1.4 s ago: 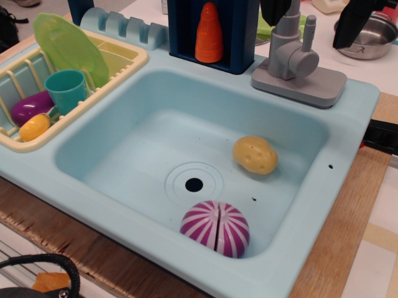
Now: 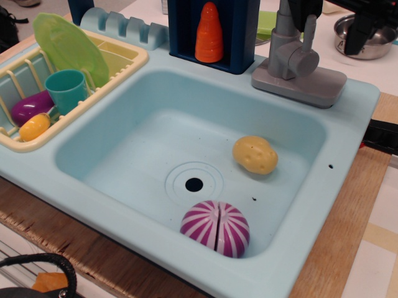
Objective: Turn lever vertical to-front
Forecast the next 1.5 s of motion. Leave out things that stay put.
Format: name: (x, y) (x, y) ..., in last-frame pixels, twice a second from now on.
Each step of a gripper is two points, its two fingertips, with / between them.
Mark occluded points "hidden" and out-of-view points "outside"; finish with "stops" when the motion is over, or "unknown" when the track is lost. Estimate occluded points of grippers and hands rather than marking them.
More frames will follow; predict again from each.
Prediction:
black robot gripper: (303, 30)/(351, 54) (299, 32)/(319, 43) (292, 39)/(310, 48) (286, 44)/(303, 53)

